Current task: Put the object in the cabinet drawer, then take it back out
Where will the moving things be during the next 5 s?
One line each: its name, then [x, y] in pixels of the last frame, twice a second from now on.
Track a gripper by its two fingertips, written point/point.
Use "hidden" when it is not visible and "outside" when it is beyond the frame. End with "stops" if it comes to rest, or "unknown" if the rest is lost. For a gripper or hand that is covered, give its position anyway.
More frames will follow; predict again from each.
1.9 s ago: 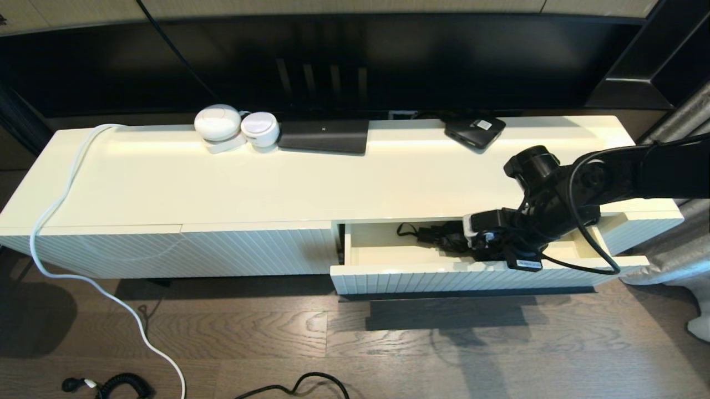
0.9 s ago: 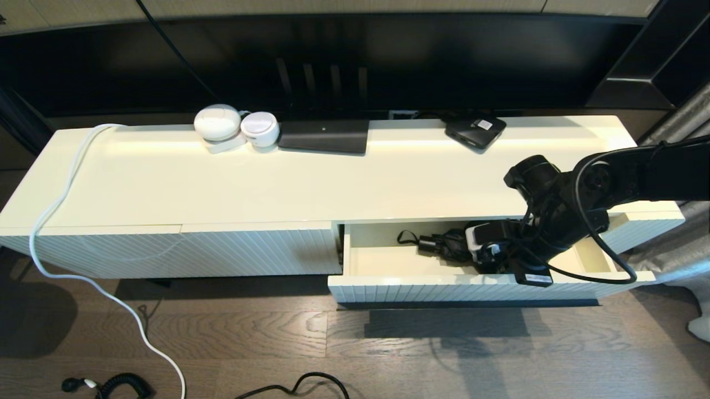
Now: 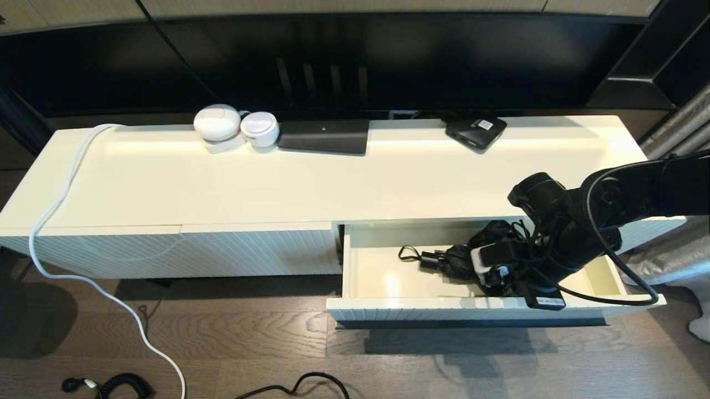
white cabinet drawer: [485, 267] [487, 278] stops
black folded umbrella: [494, 259] [497, 272] [500, 279] stops
black USB cable: [530, 246] [536, 257] [539, 263] stops
robot's right gripper: [510, 310]/[510, 308] [519, 328]/[519, 327] [523, 340]/[523, 339] [522, 351]/[522, 349] [524, 340]/[524, 339] [537, 307]/[537, 306] [608, 275]/[608, 274] [602, 282]/[603, 281] [570, 279]/[571, 278] [553, 274]/[561, 263] [539, 273]/[561, 249]

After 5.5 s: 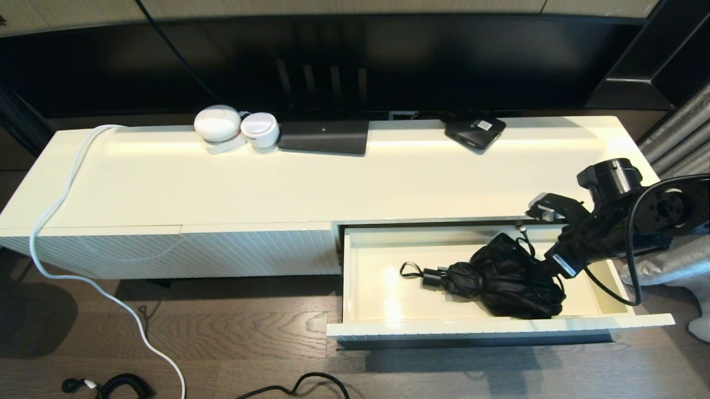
black USB cable: [539, 264] [539, 264] [543, 265] [543, 266] [544, 268] [553, 266] [569, 247] [563, 224] [507, 205] [451, 186] [443, 179]
robot's right gripper: [529, 274]/[557, 248] [526, 277]/[555, 250] [527, 276]/[557, 250] [528, 280]/[557, 254] [540, 272]/[547, 266] [546, 269]/[547, 268] [569, 247]/[570, 246] [566, 221]/[567, 220] [501, 178]/[502, 176] [447, 186]/[448, 184] [439, 185]/[440, 183]

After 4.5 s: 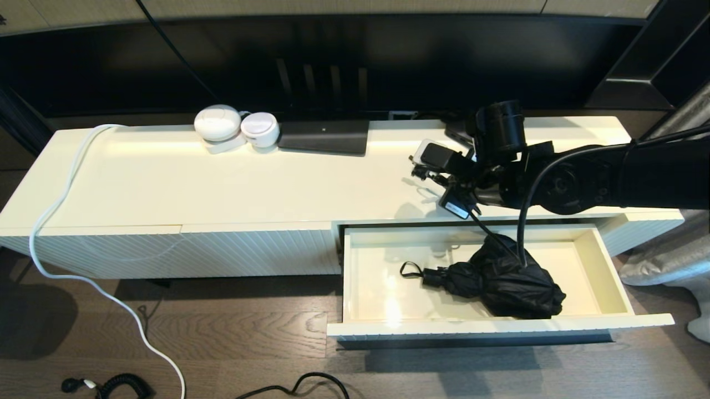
black USB cable: [447, 185] [443, 178] [446, 169] [448, 169] [447, 175] stops
robot's right gripper: [446, 186]/[447, 185] [439, 184]/[440, 183] [444, 168]/[444, 166] [446, 170]/[447, 168] [435, 184]/[451, 159] [463, 193]/[488, 153] [536, 240]/[573, 195] [539, 291]/[570, 245] [529, 300]/[541, 249] [519, 291]/[522, 241] [517, 287]/[517, 240]

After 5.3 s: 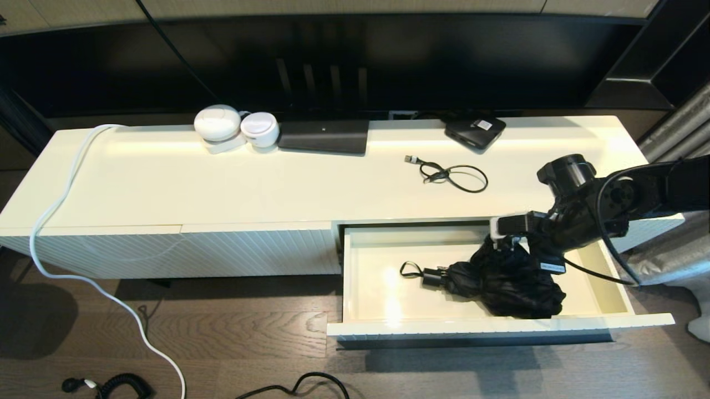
black folded umbrella: [500, 279] [500, 279] [500, 280] [500, 281] [500, 281] [500, 281] [506, 279] [535, 264] [589, 228] [606, 184] [598, 164]
robot's right gripper: [518, 281]/[515, 234] [523, 285]/[516, 239] [515, 287]/[509, 244] [512, 290]/[506, 248] [509, 289]/[505, 258] [509, 279]/[508, 278] [516, 280]/[516, 279] [548, 258]/[548, 257] [602, 225]/[602, 223] [625, 174]/[625, 173] [619, 155]/[619, 154]

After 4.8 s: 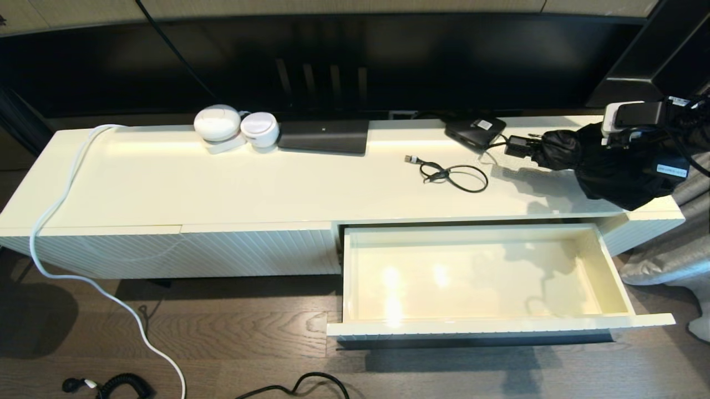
black folded umbrella: [605, 162] [590, 167] [584, 174] [584, 171] stops
robot's right gripper: [623, 154]/[623, 152] [609, 160]/[610, 159] [592, 176]/[596, 162] [594, 181]/[604, 142] [599, 252]/[604, 194] [597, 297]/[597, 295] [593, 355]/[593, 353] [552, 330]/[552, 328] [541, 334]/[542, 333] [545, 354]/[546, 353] [537, 357]/[537, 356]

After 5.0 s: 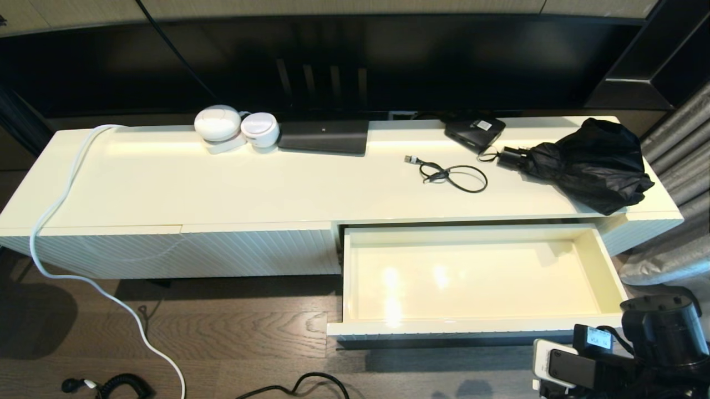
white cabinet drawer: [488, 283] [488, 282] [488, 282] [487, 277] [485, 268] [483, 258] [481, 249] [479, 242] [476, 234] [474, 227] [473, 224]
robot's right gripper: [537, 357]/[537, 356] [527, 352]/[527, 351] [518, 341]/[518, 340] [513, 331]/[513, 329] [508, 318]/[509, 317] [498, 300]/[498, 299] [491, 289]/[492, 288] [489, 275]/[489, 274] [490, 264]/[490, 264] [486, 252]/[487, 251] [485, 245]/[486, 244]

